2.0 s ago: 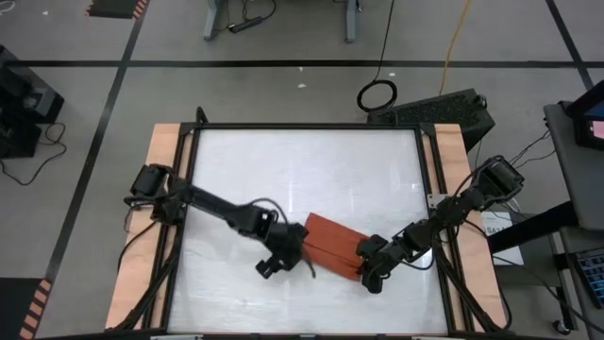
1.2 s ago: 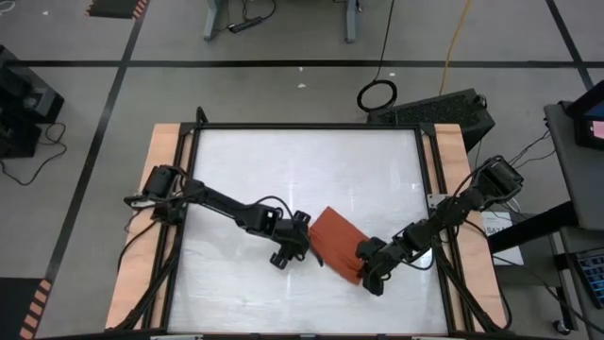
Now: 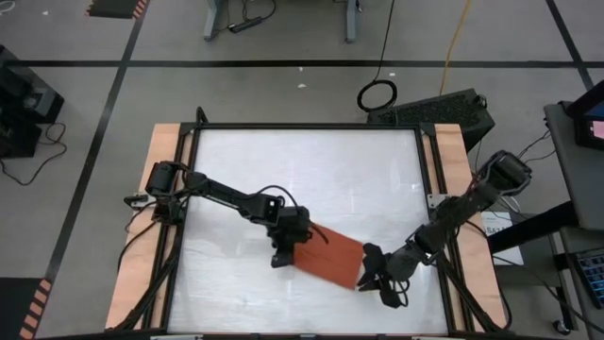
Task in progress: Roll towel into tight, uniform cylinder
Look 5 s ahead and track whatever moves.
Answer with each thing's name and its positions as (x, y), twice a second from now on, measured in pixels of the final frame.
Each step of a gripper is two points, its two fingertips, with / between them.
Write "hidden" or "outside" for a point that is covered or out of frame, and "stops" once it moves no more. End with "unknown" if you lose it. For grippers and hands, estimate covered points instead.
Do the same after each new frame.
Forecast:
orange towel: (327, 256) (329, 251) (329, 249) (328, 246) (329, 248) (331, 251) (340, 246) (344, 246) (348, 246) stops
robot's left gripper: (292, 263)/(292, 263) (300, 262)/(300, 262) (300, 258)/(300, 258) (302, 256)/(302, 256) (300, 258)/(300, 258) (311, 248)/(310, 255) (310, 246)/(304, 257) (313, 257)/(307, 267) (323, 248)/(317, 257) (322, 246)/(314, 258) (319, 245)/(315, 251)
robot's right gripper: (359, 290)/(358, 287) (361, 287)/(358, 271) (362, 284)/(360, 270) (359, 275)/(359, 262) (359, 263)/(359, 262) (362, 271)/(362, 271) (367, 264)/(367, 264) (376, 262)/(376, 262) (377, 263)/(377, 263) stops

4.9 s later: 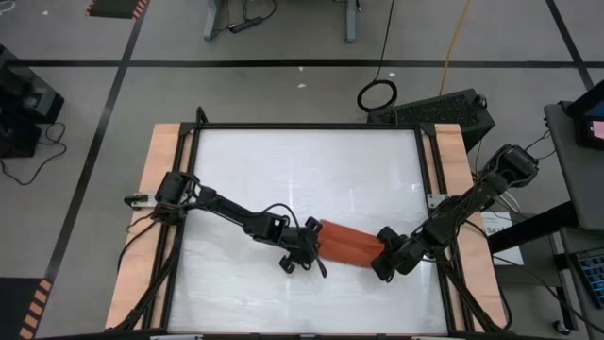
orange towel: (352, 246) (347, 249) (342, 252) (335, 253) (333, 253) (332, 250) (333, 249) (338, 250) (342, 249) (345, 246) (346, 246)
robot's left gripper: (320, 245)/(314, 255) (313, 254)/(313, 255) (309, 258)/(309, 259) (307, 256)/(306, 257) (305, 256)/(305, 257) (306, 250)/(306, 251) (306, 247)/(306, 248) (313, 236)/(310, 245) (315, 248)/(307, 260) (323, 241)/(315, 254) (328, 234)/(320, 246)
robot's right gripper: (376, 264)/(376, 264) (372, 272)/(374, 265) (371, 286)/(368, 271) (361, 279)/(360, 265) (363, 272)/(362, 257) (365, 268)/(365, 255) (364, 261)/(364, 260) (368, 267)/(368, 267) stops

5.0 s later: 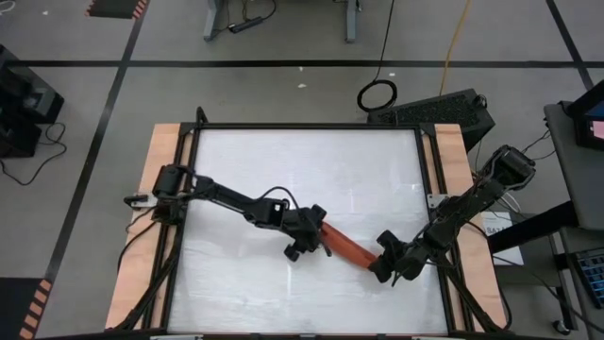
orange towel: (346, 246) (346, 247) (344, 248) (340, 245) (334, 237) (327, 225) (320, 214) (316, 209) stops
robot's left gripper: (328, 234)/(320, 246) (325, 232)/(320, 239) (318, 236)/(315, 240) (310, 236)/(308, 239) (312, 229)/(310, 232) (301, 232)/(299, 235) (296, 210)/(296, 214) (292, 210)/(291, 215) (294, 196)/(294, 211) (275, 167)/(276, 186) (245, 181)/(250, 193)
robot's right gripper: (371, 268)/(371, 268) (369, 270)/(369, 269) (368, 272)/(370, 267) (365, 269)/(366, 259) (354, 265)/(354, 258) (353, 244)/(354, 241) (346, 224)/(346, 222) (342, 220)/(344, 215) (346, 211)/(348, 202) (387, 199)/(386, 189) (397, 194)/(396, 185)

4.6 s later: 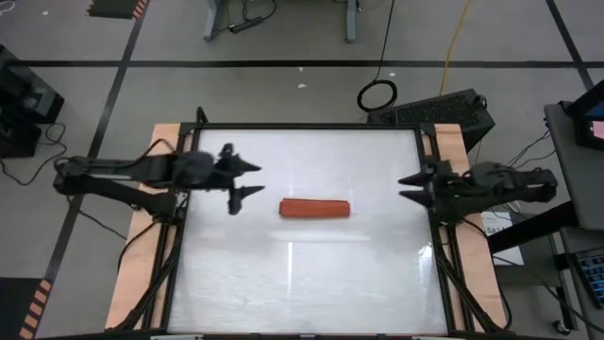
robot's left gripper: (264, 167)/(267, 186) (244, 182)/(248, 194) (241, 189)/(246, 200) (239, 192)/(245, 204) stops
robot's right gripper: (395, 195)/(394, 185) (392, 197)/(391, 188) (379, 203)/(379, 194) stops

